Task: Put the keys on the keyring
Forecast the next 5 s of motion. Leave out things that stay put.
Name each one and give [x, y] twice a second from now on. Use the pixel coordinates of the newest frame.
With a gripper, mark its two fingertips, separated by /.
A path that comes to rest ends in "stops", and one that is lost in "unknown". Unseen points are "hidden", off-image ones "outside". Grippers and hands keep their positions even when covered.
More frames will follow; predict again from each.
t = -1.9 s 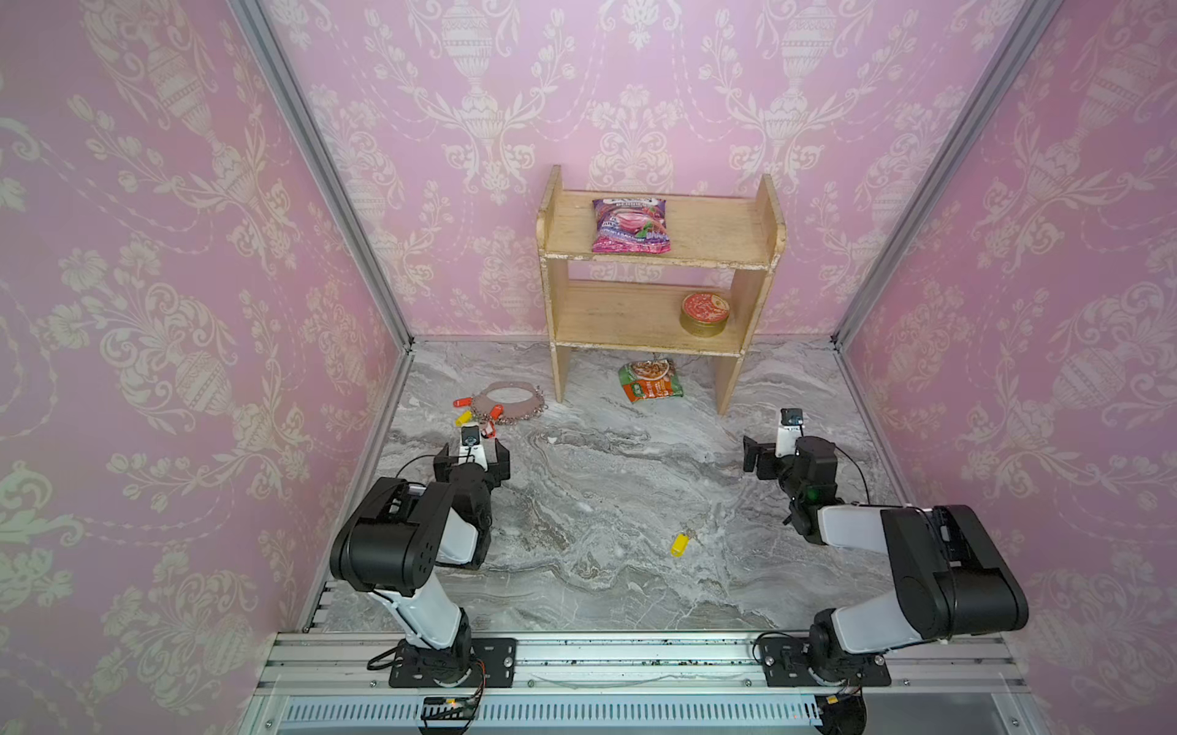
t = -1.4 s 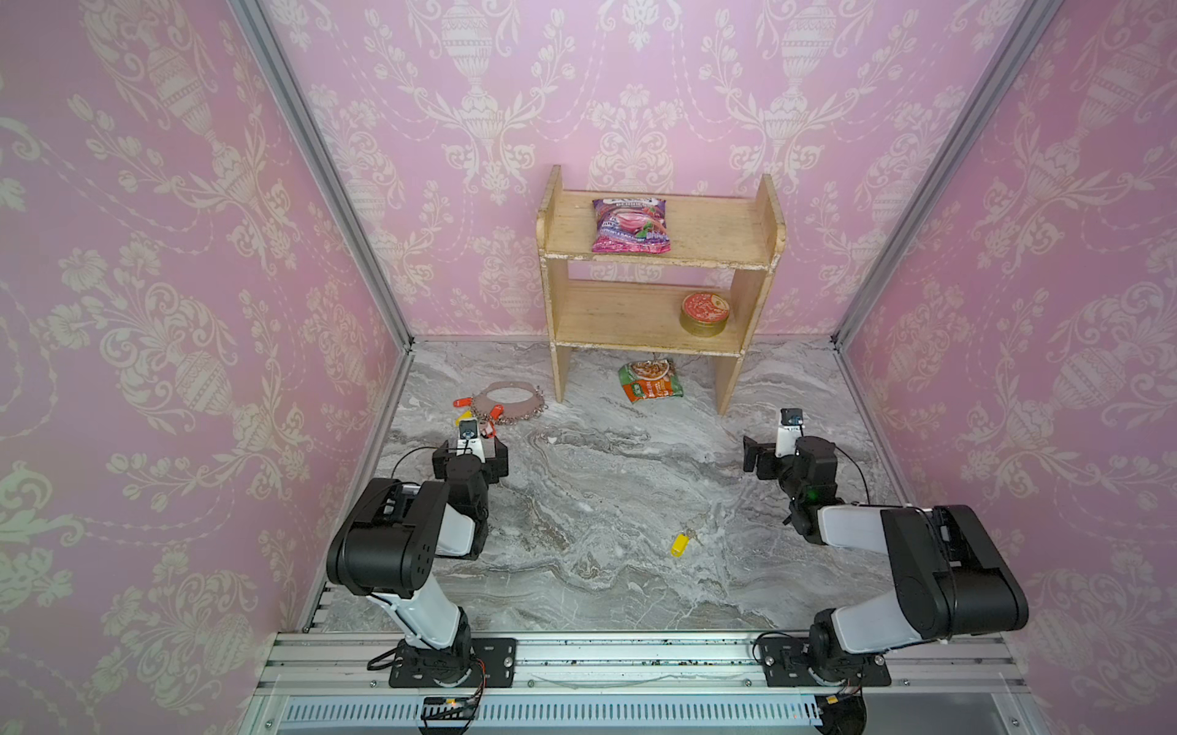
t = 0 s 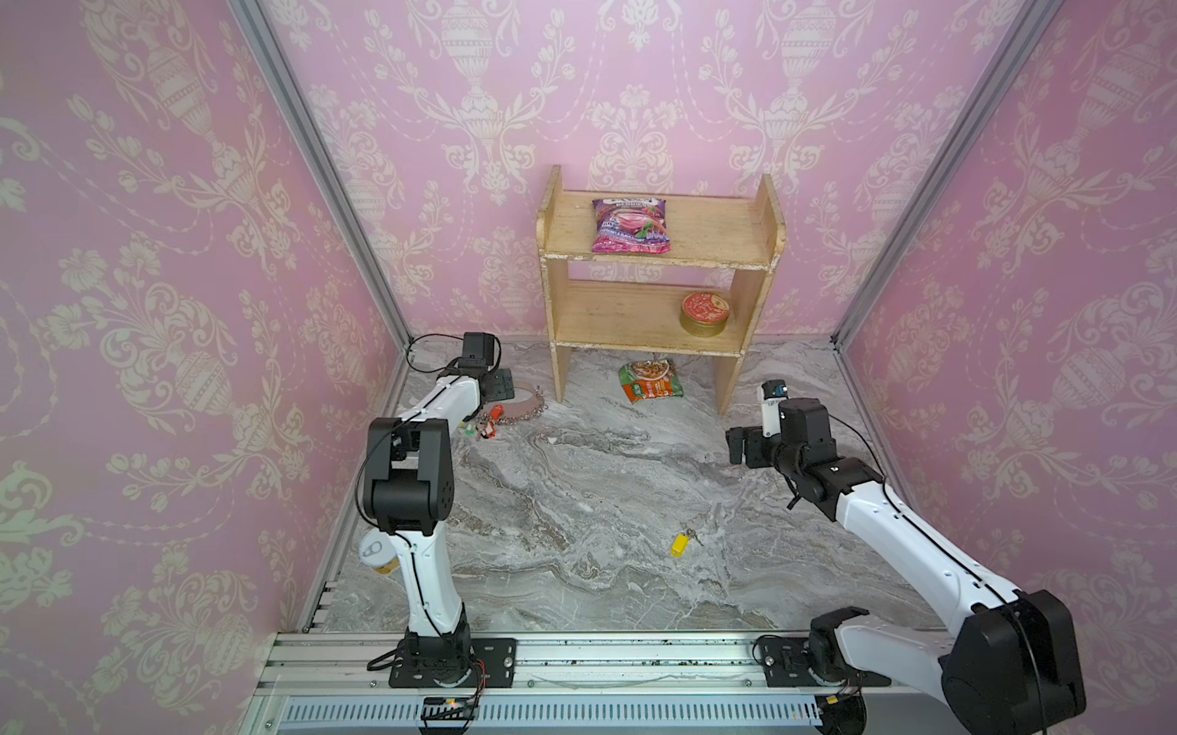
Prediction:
large metal keyring with coloured key tags: [504, 402] [504, 402] [507, 412] [509, 417] [509, 421] [517, 463] [530, 501] [535, 516] [535, 516] [549, 512] [584, 490]
robot's left gripper: [461, 391]/[500, 385] [460, 407]/[496, 399] [463, 432]/[498, 420] [461, 408]/[500, 394] [461, 427]/[498, 415] [473, 473]/[513, 460] [494, 523]/[537, 510] [470, 495]/[516, 476] [452, 504]/[498, 484] [459, 495]/[505, 478] [483, 492]/[528, 480]
robot's right gripper: [728, 433]/[774, 429] [724, 436]/[769, 433] [721, 435]/[766, 431] [721, 436]/[765, 431] [724, 437]/[769, 432] [721, 436]/[766, 433] [711, 447]/[754, 443] [592, 510]/[624, 483] [558, 511]/[589, 479] [573, 497]/[604, 466] [617, 473]/[647, 445]

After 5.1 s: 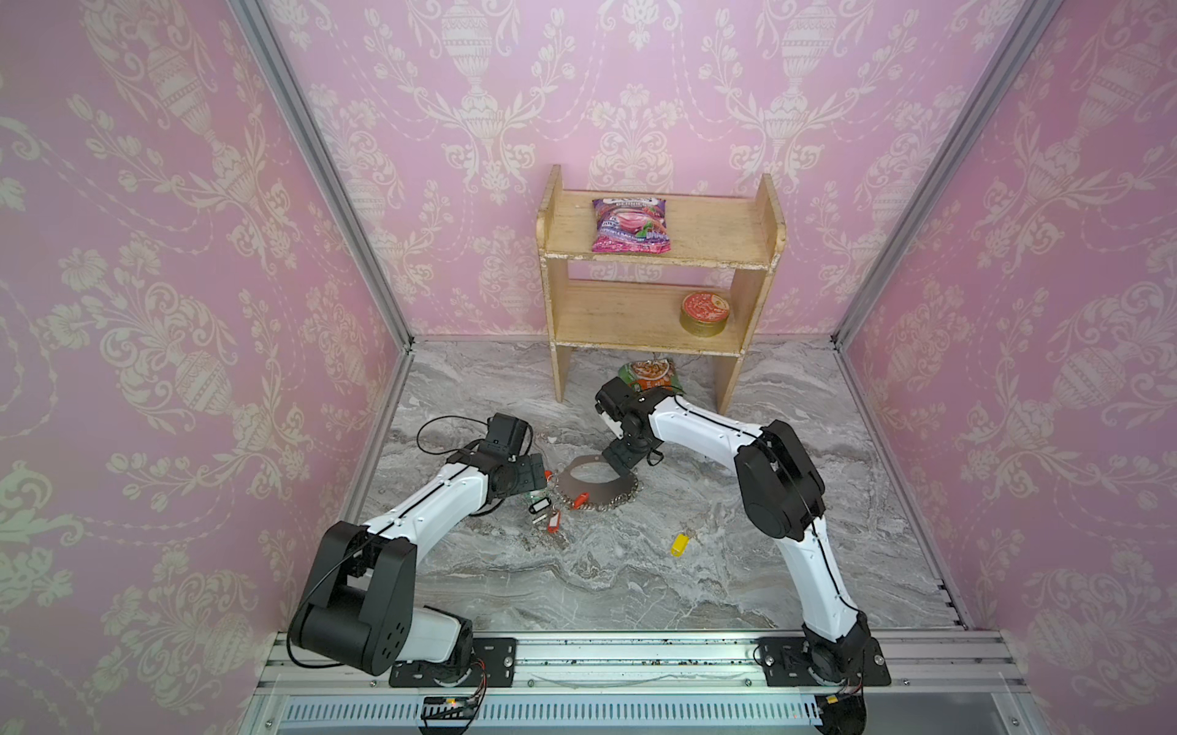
large metal keyring with coloured key tags: [592, 485] [600, 478] [599, 479] [589, 495] [581, 514] [581, 527] stops
robot's left gripper: [492, 485]/[536, 475] [530, 453]/[573, 457] [545, 449]/[585, 460] [541, 467]/[578, 477] [531, 520]/[568, 528] [532, 516]/[574, 521] [507, 503]/[550, 494] stops
robot's right gripper: [621, 465]/[651, 438] [619, 466]/[652, 444] [625, 467]/[661, 446] [630, 462]/[666, 441] [625, 477]/[660, 455] [610, 527]/[642, 510] [582, 552]/[607, 537] [579, 549]/[599, 537] [582, 551]/[602, 539] [579, 566]/[596, 554] [578, 588]/[594, 572]

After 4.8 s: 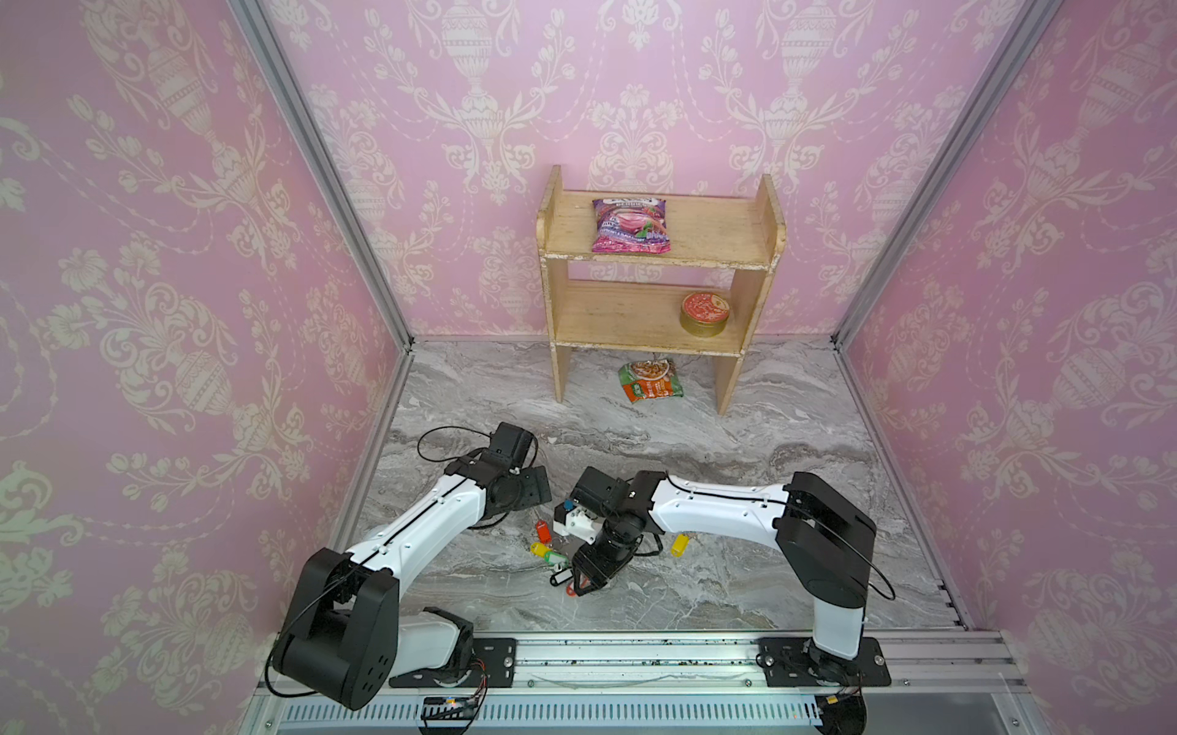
large metal keyring with coloured key tags: [581, 527] [581, 527] [581, 527] [581, 527] [581, 527] [581, 527] [581, 527] [582, 528] [583, 529] [616, 522] [636, 501]
robot's left gripper: [501, 502]/[543, 490] [501, 501]/[543, 488] [502, 500]/[544, 488] [503, 500]/[545, 487] [503, 501]/[545, 488] [503, 501]/[545, 488] [503, 500]/[545, 488] [502, 500]/[544, 487] [501, 501]/[543, 488] [519, 478]/[562, 470] [573, 453]/[609, 467]
robot's right gripper: [577, 590]/[593, 576] [585, 549]/[603, 538] [586, 549]/[604, 541] [589, 549]/[604, 543] [590, 551]/[604, 545] [592, 554]/[606, 548] [593, 556]/[605, 550] [596, 554]/[602, 551] [599, 553]/[599, 553] [615, 518]/[615, 518] [632, 488]/[632, 488]

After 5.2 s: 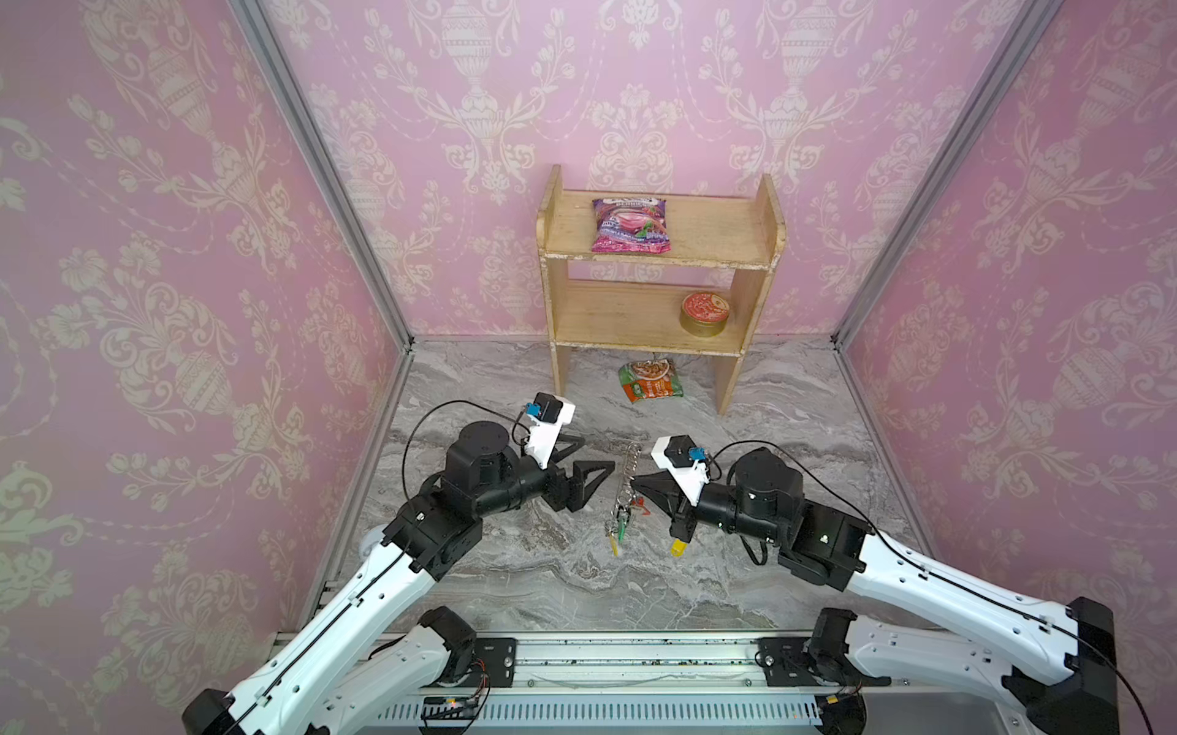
large metal keyring with coloured key tags: [627, 487] [627, 499] [635, 509] [646, 516] [644, 511] [642, 507] [641, 512] [636, 526] stops
robot's left gripper: [584, 443]/[613, 467] [610, 444]/[630, 471] [624, 444]/[637, 471] [635, 459]/[643, 481] [640, 468]/[645, 486] [646, 478]/[647, 483] [643, 487]/[643, 488] [636, 497]/[636, 498] stops
robot's right gripper: [632, 482]/[632, 482] [653, 475]/[653, 475] [655, 479]/[655, 479] [652, 481]/[652, 481] [651, 481]/[651, 481] [650, 482]/[650, 482] [653, 490]/[656, 470] [658, 495]/[661, 478] [649, 503]/[650, 491] [644, 505]/[645, 495] [641, 504]/[642, 499]

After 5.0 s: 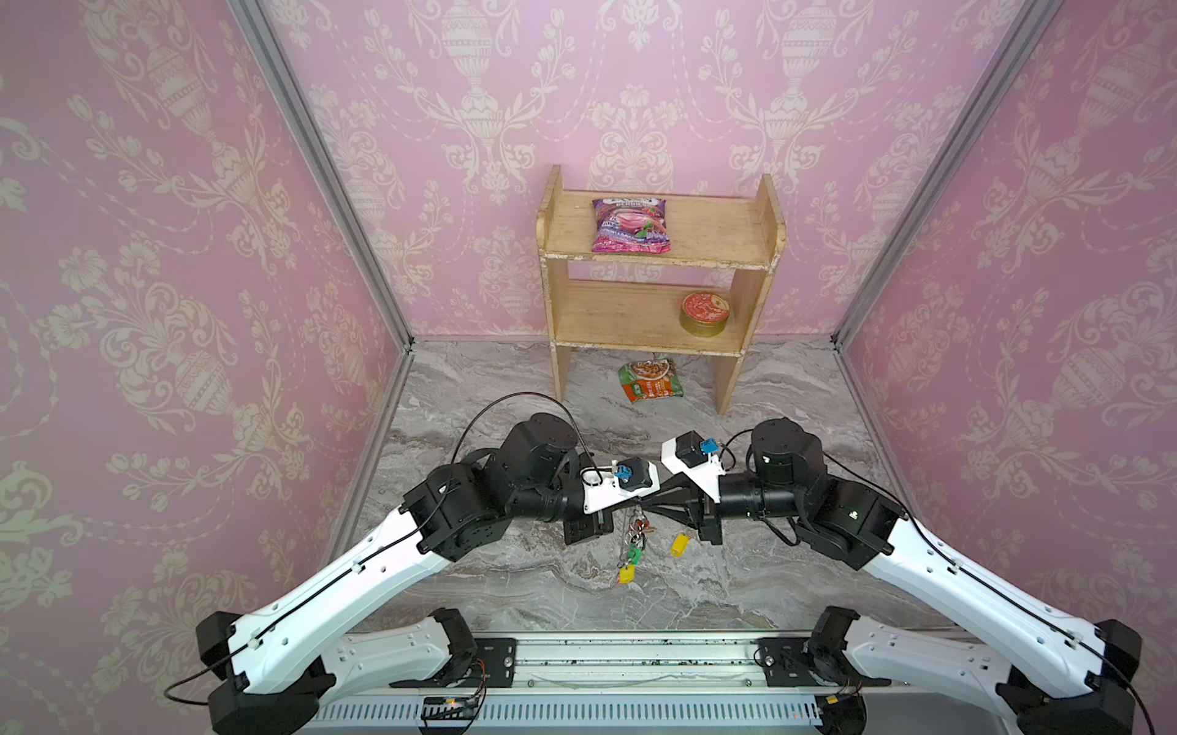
large metal keyring with coloured key tags: [633, 526] [642, 526] [640, 526] [631, 526] [635, 524] [648, 522] [661, 520] stops
robot's left gripper: [637, 502]/[637, 503] [638, 501]/[638, 502] [638, 500]/[638, 501] [639, 498]/[639, 499] [642, 491]/[643, 500] [640, 475]/[645, 502] [643, 471]/[649, 495] [659, 486]/[662, 502] [665, 493]/[666, 502] [669, 497]/[669, 499] [661, 509]/[661, 511]
robot's right gripper: [641, 504]/[642, 499] [641, 506]/[642, 497] [641, 507]/[642, 496] [644, 502]/[644, 502] [646, 499]/[646, 499] [651, 495]/[651, 495] [670, 499]/[670, 499] [673, 499]/[673, 499] [679, 500]/[679, 500] [678, 500]/[678, 500] [679, 513]/[680, 497]

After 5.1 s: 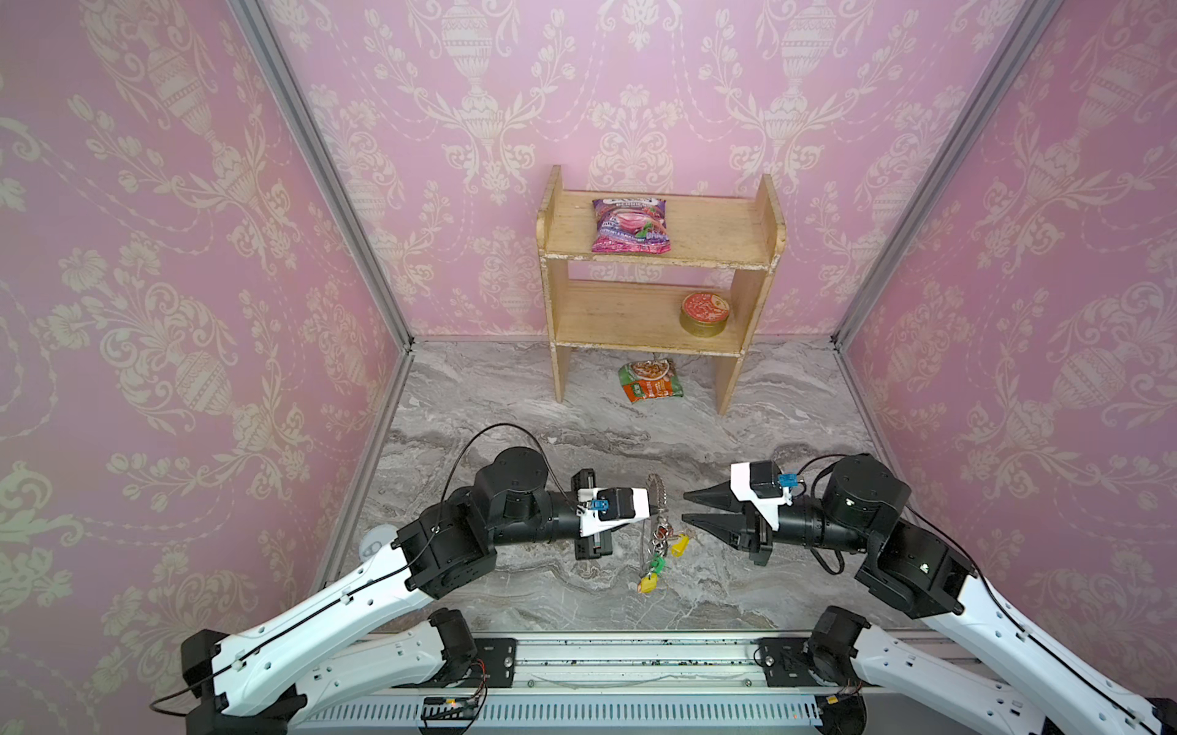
robot's left gripper: [656, 510]/[656, 511] [655, 505]/[655, 506] [657, 506]/[657, 507] [655, 503]/[655, 504] [650, 499]/[650, 500] [647, 498]/[647, 499] [651, 501]/[651, 502] [654, 502]/[654, 503] [654, 501]/[654, 502] [655, 499]/[656, 500] [653, 486]/[654, 502]
robot's right gripper: [683, 516]/[684, 498] [687, 517]/[690, 496] [688, 514]/[692, 492] [690, 513]/[694, 490] [686, 510]/[696, 478] [664, 502]/[668, 481] [661, 506]/[663, 489] [658, 504]/[659, 493] stops

